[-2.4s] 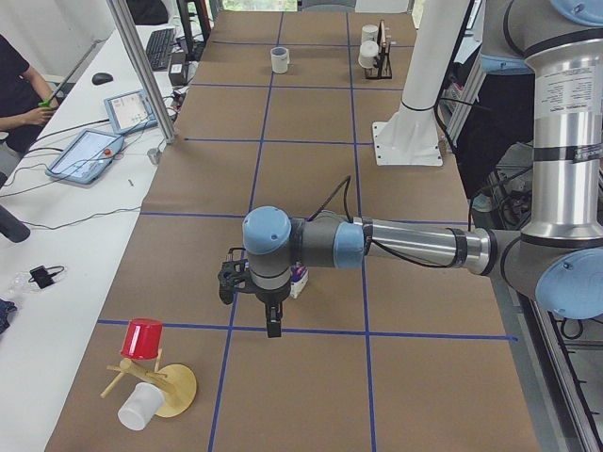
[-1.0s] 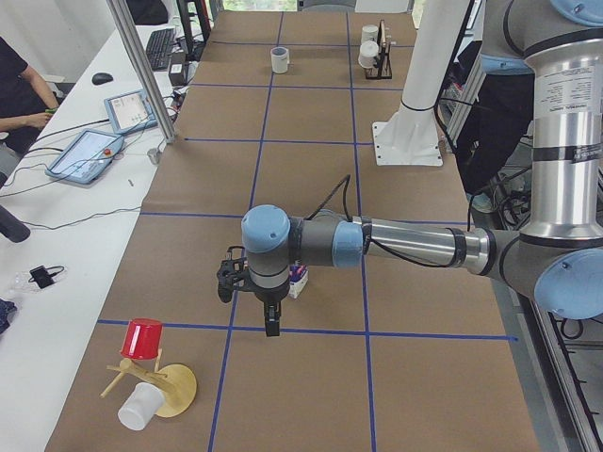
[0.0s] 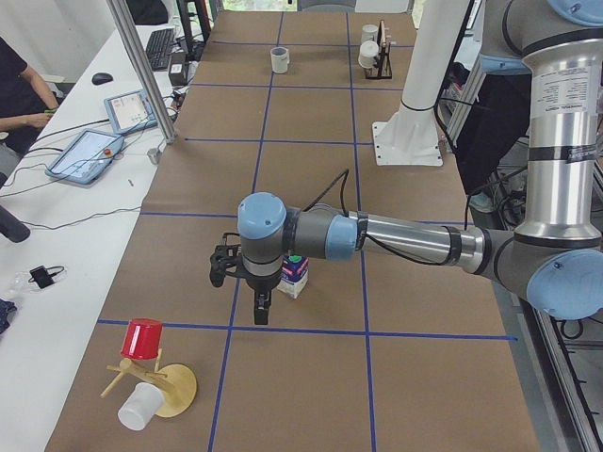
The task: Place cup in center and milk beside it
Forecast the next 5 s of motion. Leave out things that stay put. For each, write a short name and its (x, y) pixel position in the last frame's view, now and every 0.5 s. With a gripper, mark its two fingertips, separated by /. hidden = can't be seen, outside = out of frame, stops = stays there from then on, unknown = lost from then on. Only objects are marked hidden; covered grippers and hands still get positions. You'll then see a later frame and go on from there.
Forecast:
white mug: (280, 60) (280, 60) (280, 60) (280, 60) (276, 60) (269, 58) (263, 62) (255, 90) (256, 114) (262, 126) (262, 126)
robot's left gripper: (262, 320)/(266, 287) (245, 305)/(252, 273) (245, 303)/(251, 272) (244, 300)/(249, 268) (244, 300)/(249, 269) (244, 300)/(249, 269) (244, 300)/(249, 268) (247, 296)/(251, 264) (249, 299)/(253, 267) (251, 302)/(254, 270) (248, 280)/(254, 249)
robot's right gripper: (290, 4)/outside (285, 23)/(282, 16) (279, 46)/(276, 38) (279, 51)/(276, 43) (280, 53)/(277, 45) (276, 54)/(276, 53) (261, 48)/(261, 48) (251, 72)/(251, 72) (257, 106)/(257, 105) (262, 115)/(262, 114) (253, 102)/(254, 92)

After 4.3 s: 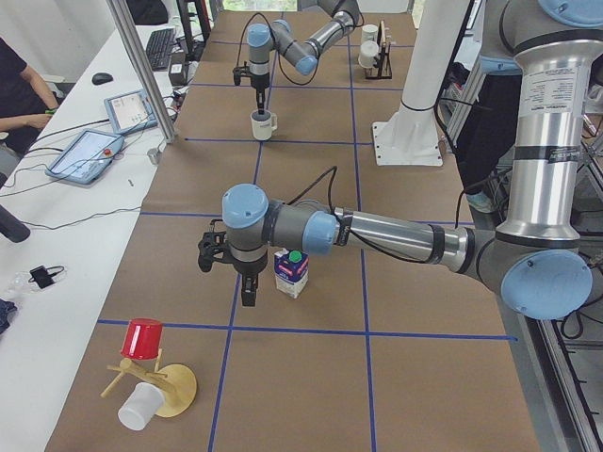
blue and white milk carton: (291, 270) (291, 270) (291, 270) (291, 270) (291, 270) (291, 270) (291, 270) (291, 269) (277, 230) (264, 191) (254, 154)
robot's left gripper: (251, 302)/(254, 269) (249, 294)/(253, 262) (253, 257)/(263, 228) (274, 257)/(290, 233) (281, 262)/(297, 240) (282, 266)/(298, 244) (282, 270)/(298, 248) (282, 272)/(296, 251) (286, 261)/(294, 250) (262, 200)/(269, 189) (250, 143)/(252, 134)
robot's right gripper: (262, 114)/(262, 114) (257, 112)/(257, 105) (253, 75)/(255, 66) (261, 50)/(263, 42) (264, 44)/(267, 36) stops

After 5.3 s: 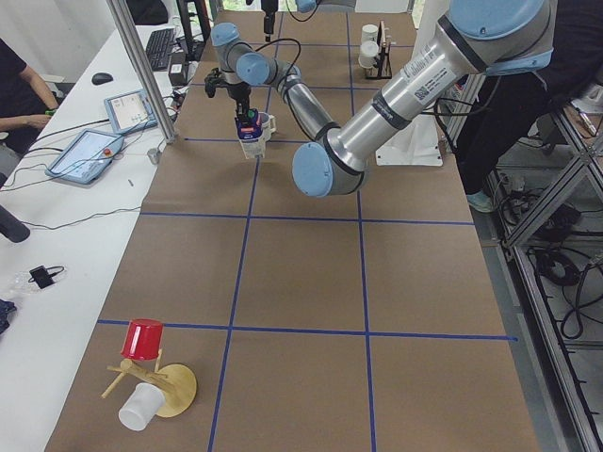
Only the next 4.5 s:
robot's left gripper: (248, 129)/(249, 121) (254, 125)/(254, 117) (255, 126)/(255, 114) (248, 117)/(249, 99) (237, 170)/(244, 148) (229, 283)/(242, 252) (254, 345)/(260, 310) (256, 342)/(260, 307) stops
robot's right gripper: (268, 42)/(271, 35) (269, 42)/(272, 35) (269, 42)/(272, 35) (270, 45)/(273, 36) (271, 36)/(272, 25) (276, 15)/(277, 7) (285, 13)/(286, 5) (291, 12)/(293, 4) stops

